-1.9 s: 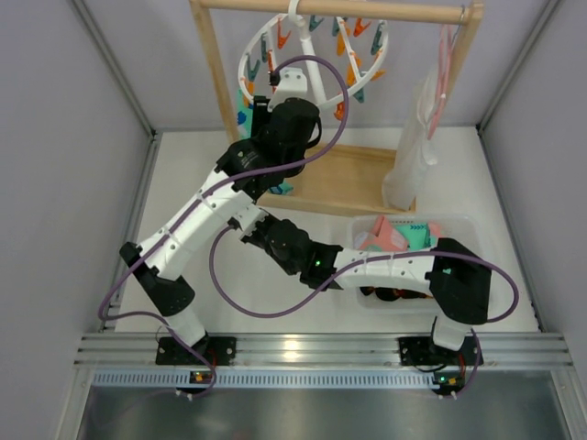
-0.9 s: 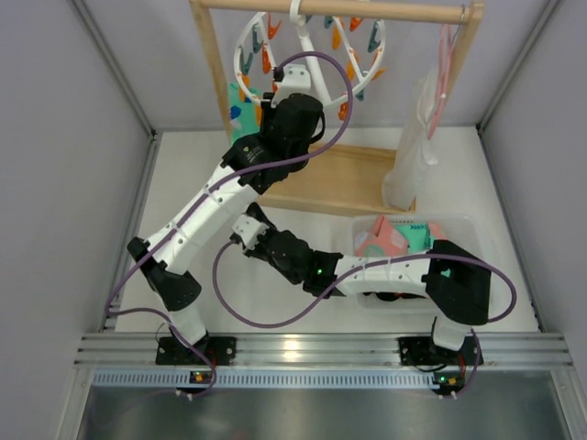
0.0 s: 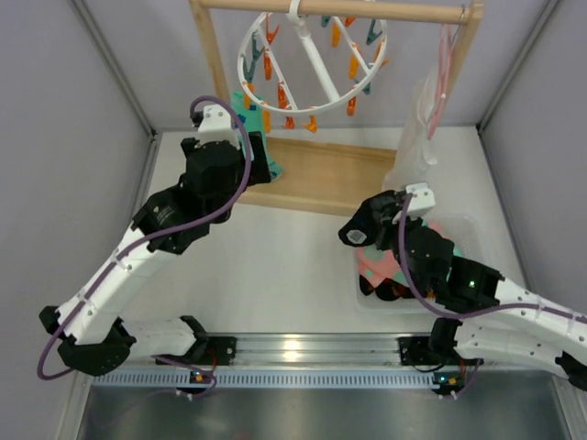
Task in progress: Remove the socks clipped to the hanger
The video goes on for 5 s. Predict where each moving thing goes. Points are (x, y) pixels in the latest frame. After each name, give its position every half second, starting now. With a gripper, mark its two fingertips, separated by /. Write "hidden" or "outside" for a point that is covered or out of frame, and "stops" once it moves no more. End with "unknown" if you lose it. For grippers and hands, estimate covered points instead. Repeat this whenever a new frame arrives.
black sock: (369, 220) (414, 243) (411, 260) stops
teal patterned sock: (253, 138) (253, 138) (253, 138) (253, 138) (253, 138) (253, 138) (253, 138) (255, 138) (263, 143) (285, 167) (326, 182)
robot's left gripper: (220, 158)/(262, 155) (209, 181)/(249, 178) (210, 190)/(249, 188) (195, 194)/(235, 191) (186, 195)/(227, 192) (211, 191)/(250, 189) (223, 183)/(249, 178) (239, 164)/(260, 163) (260, 158)/(260, 158) (293, 180)/(293, 180) (344, 204)/(344, 204)
robot's right gripper: (376, 210)/(377, 210) (433, 226)/(434, 227) (438, 244)/(440, 245) (428, 224)/(455, 241) (420, 197)/(450, 206) (340, 214)/(362, 199) (359, 230)/(380, 205) (352, 250)/(367, 220) (349, 246)/(365, 218) (361, 227)/(382, 204) (377, 153)/(408, 142)

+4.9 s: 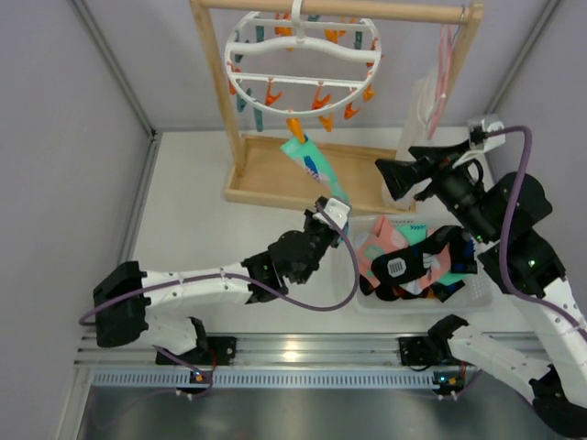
teal patterned sock: (323, 181) (353, 190) (365, 195) (365, 196) (364, 197) (355, 214) (378, 236) (399, 254) (408, 266) (404, 269) (404, 269)
robot's left gripper: (341, 203)/(341, 203) (373, 207)/(373, 207) (381, 206)/(381, 206) (382, 206)/(382, 206) (384, 209)/(384, 209) (355, 210)/(355, 210) (378, 233)/(378, 233) (411, 241)/(411, 241) (407, 242)/(407, 242) (389, 261)/(395, 263) (348, 227)/(378, 238)
robot's right gripper: (377, 158)/(408, 147) (347, 130)/(379, 121) (338, 131)/(365, 118) (331, 128)/(350, 118) (334, 114)/(342, 111) (317, 128)/(351, 113) (386, 163)/(431, 148) (430, 179)/(477, 172) (410, 189)/(455, 182) (405, 192)/(449, 185) (404, 192)/(447, 187)

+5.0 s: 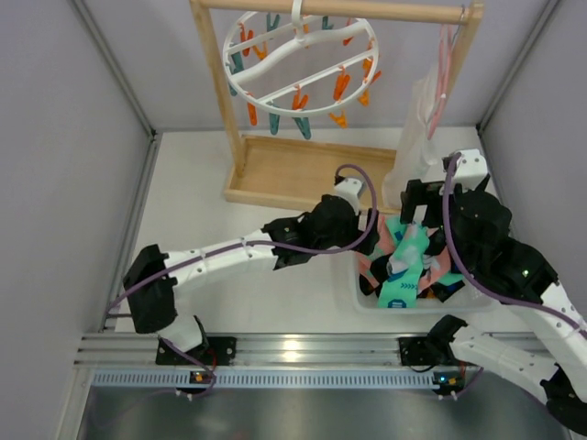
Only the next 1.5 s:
robot's left gripper: (348, 227)/(378, 238) (218, 210)/(250, 200) (158, 221)/(196, 213) (141, 235)/(183, 231)
robot's right gripper: (404, 192)/(447, 187) (419, 205)/(459, 206) (444, 217)/(489, 217) (455, 236)/(501, 236)

